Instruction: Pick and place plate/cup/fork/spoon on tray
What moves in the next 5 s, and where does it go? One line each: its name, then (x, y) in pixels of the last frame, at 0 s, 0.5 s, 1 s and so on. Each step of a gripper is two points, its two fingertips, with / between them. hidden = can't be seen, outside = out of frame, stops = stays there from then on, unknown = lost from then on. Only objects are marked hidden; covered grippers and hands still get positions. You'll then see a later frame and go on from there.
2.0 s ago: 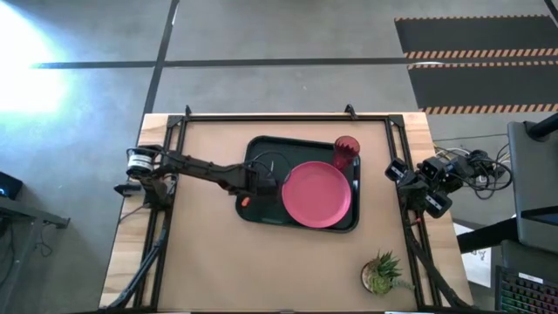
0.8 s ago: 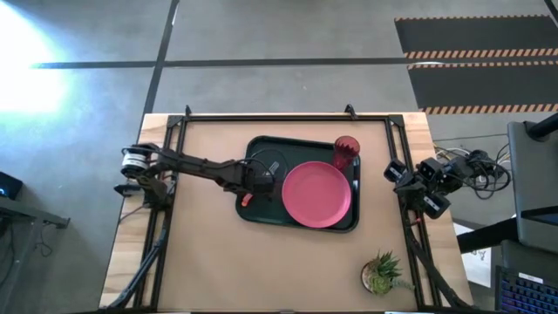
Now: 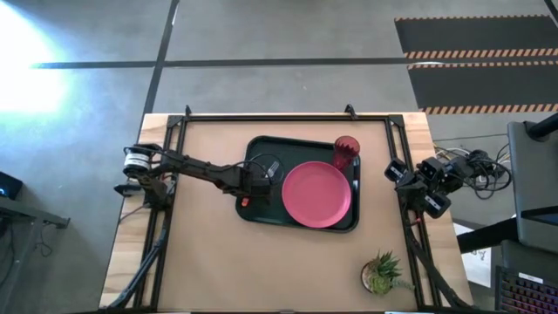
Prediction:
left gripper: (249, 188)/(262, 192) (250, 188)/(262, 192) (252, 188)/(262, 192) (255, 190)/(263, 193) (255, 190)/(264, 193) (255, 189)/(266, 192) (254, 183)/(264, 187) (247, 169)/(251, 176) (243, 165)/(245, 174) stops
right gripper: (400, 200)/(402, 201) (400, 200)/(402, 201) (400, 200)/(402, 201) (400, 200)/(402, 201) (400, 200)/(402, 201) (395, 198)/(398, 200) (377, 194)/(381, 197) (364, 202)/(368, 206) (353, 202)/(357, 208) (346, 198)/(348, 207) (344, 198)/(347, 206)

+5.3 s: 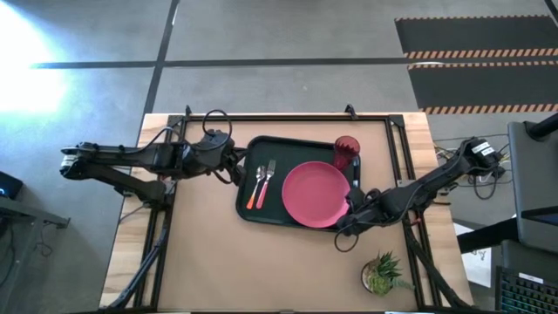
pink plate: (316, 194) (315, 194) (311, 193) (308, 192) (308, 192) (308, 192) (307, 191) (303, 188) (303, 184) stops
red translucent cup: (345, 152) (345, 152) (345, 152) (345, 152) (345, 152) (345, 152) (345, 152) (341, 148) (338, 144) stops
right gripper: (344, 198)/(346, 206) (342, 197)/(344, 203) (339, 195)/(341, 201) (339, 195)/(341, 201) (340, 199)/(343, 206) (342, 208)/(346, 214) (341, 211)/(344, 216) (339, 210)/(343, 215) (343, 206)/(346, 210) (340, 204)/(344, 208) (339, 204)/(342, 208)

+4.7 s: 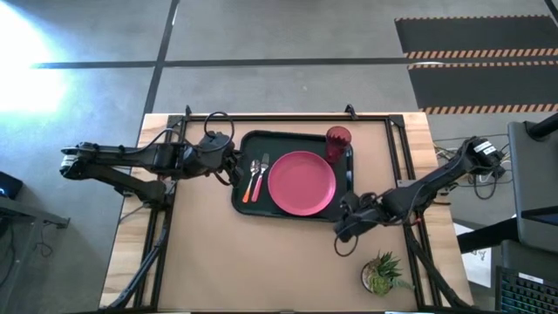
dark green tray: (294, 175) (294, 175) (303, 183) (305, 185) (306, 186) (306, 186) (303, 186) (294, 188) (289, 189) stops
pink plate: (302, 183) (302, 183) (311, 191) (314, 193) (316, 194) (316, 194) (312, 194) (303, 195) (297, 196) stops
red translucent cup: (337, 143) (337, 143) (346, 149) (347, 150) (348, 151) (348, 151) (344, 151) (334, 152) (329, 153) stops
fork with pink handle: (260, 178) (260, 178) (269, 187) (271, 189) (272, 191) (272, 191) (269, 192) (260, 193) (255, 194) stops
spoon with orange handle: (251, 181) (251, 181) (260, 191) (262, 194) (263, 195) (263, 195) (260, 196) (251, 198) (245, 199) stops
left gripper: (240, 170)/(242, 173) (240, 170)/(242, 173) (242, 172)/(245, 178) (243, 175)/(245, 182) (248, 179)/(250, 187) (253, 183)/(255, 191) (247, 185)/(250, 192) (239, 187)/(242, 192) (235, 188)/(237, 192) (233, 189)/(236, 194) (229, 181)/(232, 186)
right gripper: (339, 203)/(343, 208) (338, 204)/(342, 208) (344, 208)/(348, 214) (339, 202)/(342, 206) (337, 192)/(339, 195) (338, 185)/(339, 187) (338, 186)/(339, 187) (338, 185)/(339, 187) (337, 185)/(338, 187) (337, 185)/(338, 187) (341, 182)/(342, 184)

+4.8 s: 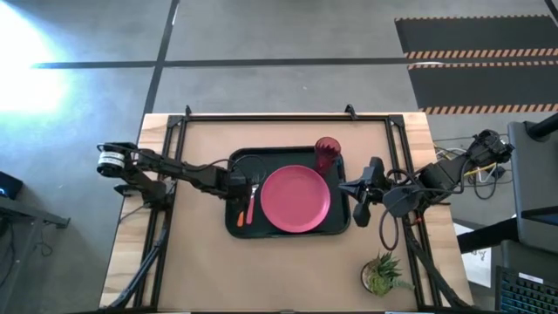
left gripper: (233, 189)/(235, 194) (224, 170)/(226, 174) (216, 150)/(217, 154) (205, 142)/(205, 145) (190, 151)/(190, 154) (175, 160)/(175, 162) (163, 169)/(163, 171) (170, 179)/(170, 180) (184, 187)/(184, 189) (189, 189)/(189, 191) (190, 189)/(190, 191)
right gripper: (337, 185)/(338, 187) (346, 178)/(347, 180) (356, 170)/(356, 173) (373, 166)/(373, 168) (402, 165)/(403, 168) (432, 165)/(433, 168) (433, 172)/(434, 174) (427, 182)/(428, 184) (416, 196)/(417, 198) (408, 198)/(410, 200) (402, 197)/(403, 199)

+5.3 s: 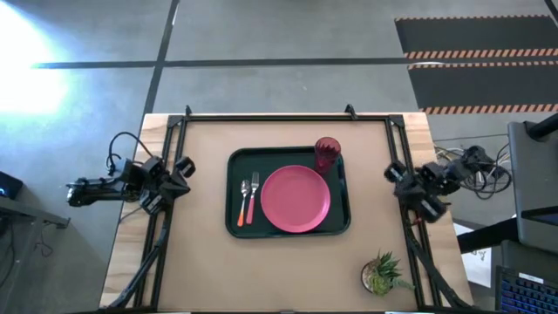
left gripper: (191, 189)/(191, 191) (192, 189)/(192, 191) (192, 188)/(192, 189) (192, 188)/(192, 189) (206, 195)/(205, 198) (209, 211)/(209, 214) (205, 213)/(204, 215) (209, 213)/(208, 215) (220, 196)/(220, 198) stops
right gripper: (397, 197)/(398, 199) (385, 204)/(386, 206) (386, 206)/(387, 207) (385, 207)/(386, 208) (379, 217)/(380, 218) (388, 213)/(389, 214) (389, 224)/(390, 226) (370, 220)/(371, 222) (365, 217)/(366, 218) (361, 207)/(362, 209) (357, 198)/(357, 200)

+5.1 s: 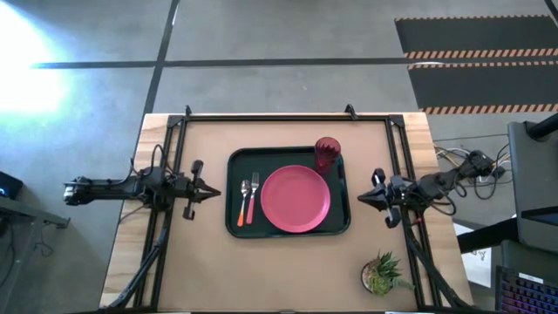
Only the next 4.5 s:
right gripper: (357, 197)/(357, 199) (354, 187)/(354, 188) (353, 191)/(353, 192) (353, 192)/(353, 193) (351, 187)/(351, 189) stops

